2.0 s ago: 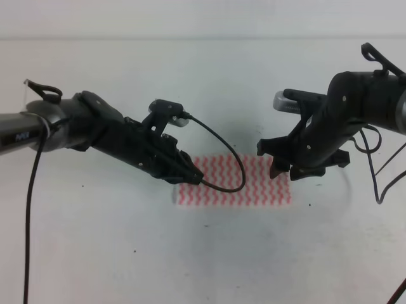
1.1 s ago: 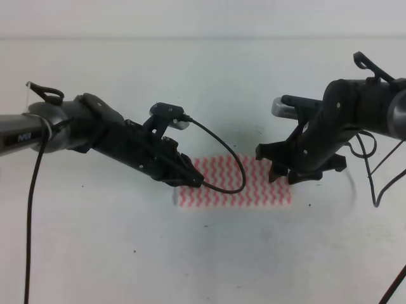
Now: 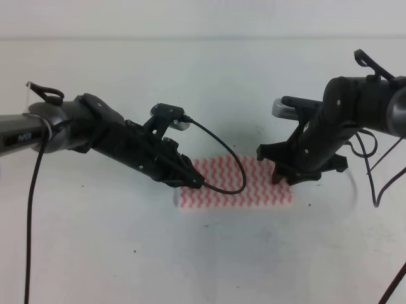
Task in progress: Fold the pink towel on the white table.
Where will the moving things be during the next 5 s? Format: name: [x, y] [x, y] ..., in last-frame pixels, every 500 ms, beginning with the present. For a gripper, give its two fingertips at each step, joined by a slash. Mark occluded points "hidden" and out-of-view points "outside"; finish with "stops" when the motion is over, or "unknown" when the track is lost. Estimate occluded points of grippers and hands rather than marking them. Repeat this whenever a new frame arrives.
pink zigzag towel: [234, 182] [234, 182] [234, 182] [232, 180] [227, 181] [224, 181] [224, 181] [224, 181] [224, 181] [222, 181] [218, 181]
robot's left gripper: [201, 183]/[201, 183] [201, 183]/[201, 183] [201, 182]/[201, 182] [201, 183]/[201, 183] [202, 180]/[202, 180] [192, 177]/[192, 177] [187, 195]/[187, 195] [185, 197]/[185, 197] [184, 187]/[184, 187] [186, 176]/[186, 176] [188, 182]/[188, 182]
robot's right gripper: [269, 190]/[293, 194] [277, 194]/[286, 195] [281, 188]/[281, 188] [273, 172]/[273, 172] [256, 169]/[256, 169] [253, 168]/[253, 168] [253, 169]/[253, 169] [253, 169]/[253, 169] [253, 169]/[253, 169] [251, 168]/[251, 168] [238, 161]/[239, 161]

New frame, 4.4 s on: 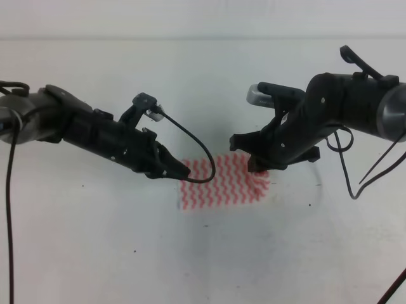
pink zigzag towel: [223, 181] [219, 181] [212, 182] stops
robot's left gripper: [186, 175]/[186, 175] [188, 182]/[188, 182] [188, 182]/[188, 182] [187, 177]/[187, 178] [180, 173]/[180, 173] [181, 172]/[181, 172] [185, 173]/[185, 173] [187, 183]/[187, 183] stops
robot's right gripper: [251, 168]/[251, 168] [241, 163]/[241, 163] [222, 158]/[222, 158] [216, 166]/[216, 166] [215, 164]/[215, 164] [214, 163]/[214, 163] [214, 163]/[214, 163] [214, 164]/[214, 164] [210, 167]/[211, 167] [204, 168]/[204, 168] [202, 171]/[203, 171]

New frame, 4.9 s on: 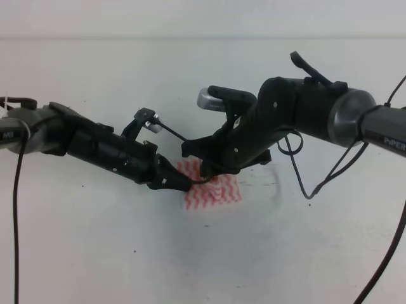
robot's left gripper: [187, 186]/[187, 186] [189, 187]/[189, 187] [190, 189]/[190, 189] [187, 186]/[187, 186] [186, 185]/[186, 185] [188, 183]/[188, 184] [185, 180]/[185, 180] stops
robot's right gripper: [203, 170]/[203, 170] [202, 171]/[202, 171] [202, 170]/[202, 170] [201, 169]/[201, 169] [196, 171]/[196, 171] [194, 174]/[194, 174] [194, 174]/[194, 174] [196, 171]/[196, 171] [197, 176]/[197, 176] [196, 175]/[196, 175] [190, 173]/[197, 174]

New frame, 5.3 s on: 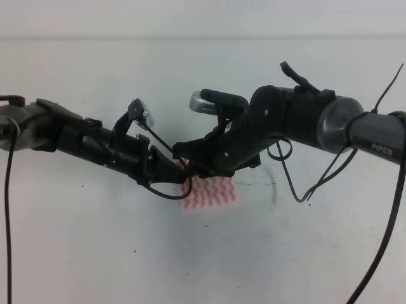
robot's left gripper: [183, 176]/[183, 177] [172, 159]/[172, 159] [165, 148]/[165, 148] [165, 148]/[165, 148] [186, 174]/[186, 174] [198, 192]/[198, 192] [194, 187]/[194, 188] [188, 194]/[188, 194] [185, 175]/[186, 175] [183, 173]/[183, 173] [180, 180]/[180, 180]
robot's right gripper: [185, 172]/[201, 174] [189, 174]/[203, 176] [192, 189]/[196, 189] [194, 194]/[196, 194] [233, 156]/[233, 156] [250, 138]/[250, 138] [249, 134]/[249, 134] stops

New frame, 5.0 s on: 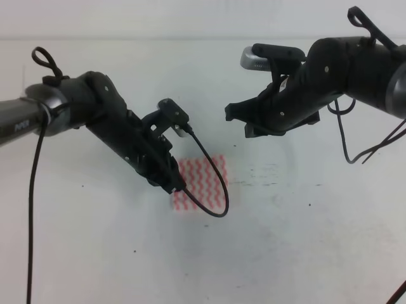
pink zigzag towel: [200, 184] [199, 183] [200, 183] [203, 182] [203, 182] [204, 182] [208, 184] [208, 184] [212, 182] stops
robot's left gripper: [180, 180]/[180, 180] [191, 153]/[191, 154] [208, 160]/[209, 161] [218, 165]/[218, 165] [218, 173]/[218, 174] [215, 190]/[215, 190] [224, 188]/[224, 188] [226, 161]/[226, 161] [231, 160]/[231, 160] [232, 137]/[232, 137] [225, 88]/[225, 88]
robot's right gripper: [248, 133]/[248, 133] [251, 131]/[251, 131] [260, 127]/[260, 127] [260, 126]/[260, 126] [260, 125]/[260, 125] [261, 124]/[261, 124] [260, 125]/[260, 125] [261, 126]/[261, 126] [261, 124]/[261, 124] [271, 108]/[271, 108] [310, 90]/[310, 90]

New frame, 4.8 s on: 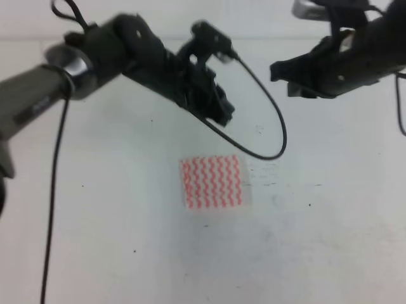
robot's left gripper: [230, 110]/[230, 110] [203, 66]/[203, 67] [117, 97]/[117, 97] [13, 188]/[13, 188] [14, 256]/[14, 256] [19, 262]/[19, 262] [20, 263]/[20, 263] [22, 264]/[22, 264] [21, 264]/[22, 264] [22, 264]/[22, 264] [10, 259]/[11, 260]
robot's right gripper: [291, 91]/[291, 91] [348, 100]/[348, 100] outside outside outside outside outside outside outside outside outside

